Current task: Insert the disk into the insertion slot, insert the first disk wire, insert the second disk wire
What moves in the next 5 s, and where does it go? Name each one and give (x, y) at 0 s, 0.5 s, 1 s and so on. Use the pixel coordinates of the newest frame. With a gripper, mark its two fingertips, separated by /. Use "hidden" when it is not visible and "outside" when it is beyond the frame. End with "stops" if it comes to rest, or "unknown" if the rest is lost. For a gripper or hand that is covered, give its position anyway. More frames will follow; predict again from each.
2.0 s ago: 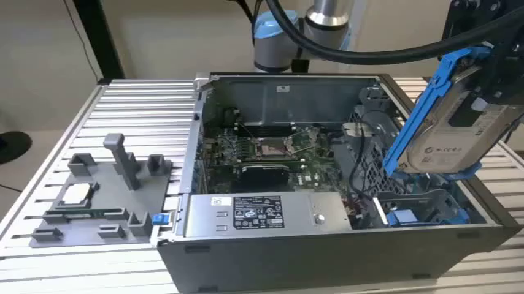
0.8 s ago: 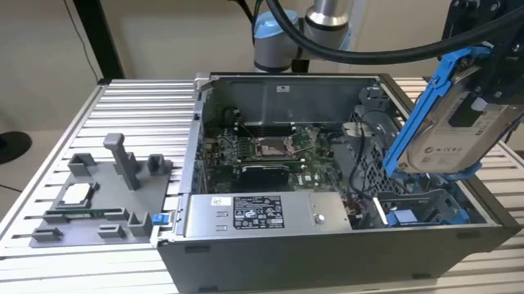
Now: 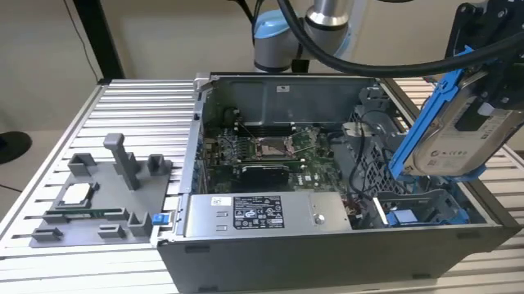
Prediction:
hard disk in blue caddy: (461, 121) (460, 129) (459, 137) (457, 142) (455, 145) (453, 148) (450, 151) (448, 155) (445, 158) (443, 161) (440, 165)
gripper: (455, 121)/(455, 121) (456, 132)/(456, 132) (455, 141)/(455, 141) (452, 146)/(452, 146) (449, 150)/(449, 150) (448, 153)/(448, 153) (446, 153)/(446, 153) (443, 154)/(443, 154) (441, 157)/(441, 157) (439, 159)/(439, 159) (437, 163)/(437, 163)

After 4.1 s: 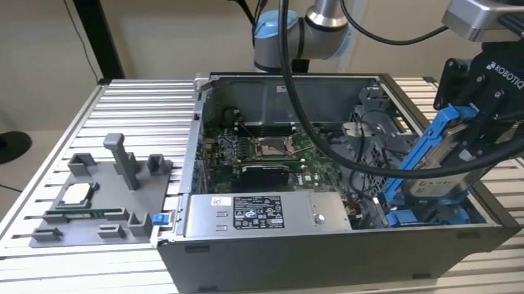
hard disk in blue caddy: (445, 158) (442, 162) (439, 165) (437, 169) (434, 172) (432, 175) (430, 178) (428, 181) (426, 183) (420, 192) (412, 203)
gripper: (441, 157)/(441, 157) (439, 160)/(439, 160) (436, 164)/(436, 164) (433, 167)/(433, 167) (431, 170)/(431, 170) (427, 174)/(427, 174) (424, 178)/(424, 178) (422, 181)/(422, 181) (422, 181)/(422, 181) (422, 181)/(422, 181) (413, 151)/(445, 203)

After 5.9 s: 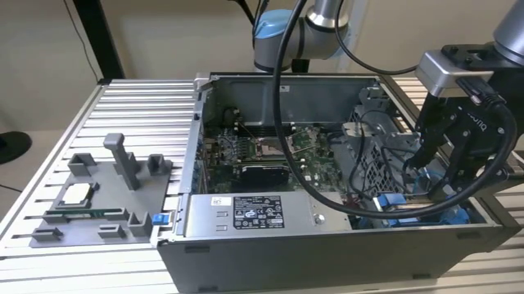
gripper: (413, 151)/(444, 203) (414, 150)/(445, 202) (415, 146)/(448, 199) (419, 141)/(452, 194) (418, 138)/(451, 189) (421, 137)/(454, 188) (421, 138)/(454, 188) (418, 138)/(450, 187) (415, 129)/(441, 179) (412, 125)/(436, 176) (411, 125)/(435, 176)

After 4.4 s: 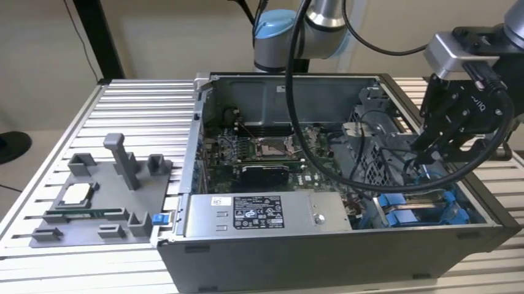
gripper: (412, 125)/(437, 176) (411, 125)/(435, 176) (412, 124)/(437, 175) (413, 124)/(439, 175) (413, 126)/(441, 178) (414, 128)/(445, 180) (415, 130)/(447, 183) (416, 131)/(448, 184) (416, 132)/(448, 184) (414, 131)/(446, 184) (423, 161)/(423, 161)

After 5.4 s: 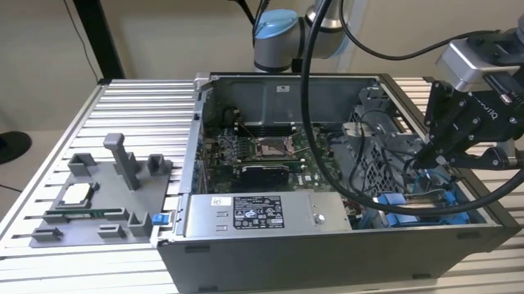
gripper: (423, 161)/(423, 161) (423, 161)/(423, 161) (423, 161)/(423, 161) (424, 164)/(424, 164) (428, 168)/(428, 168) (431, 172)/(431, 172) (431, 174)/(431, 174) (431, 174)/(431, 174) (431, 174)/(431, 174) (430, 176)/(430, 176) (429, 180)/(429, 180)

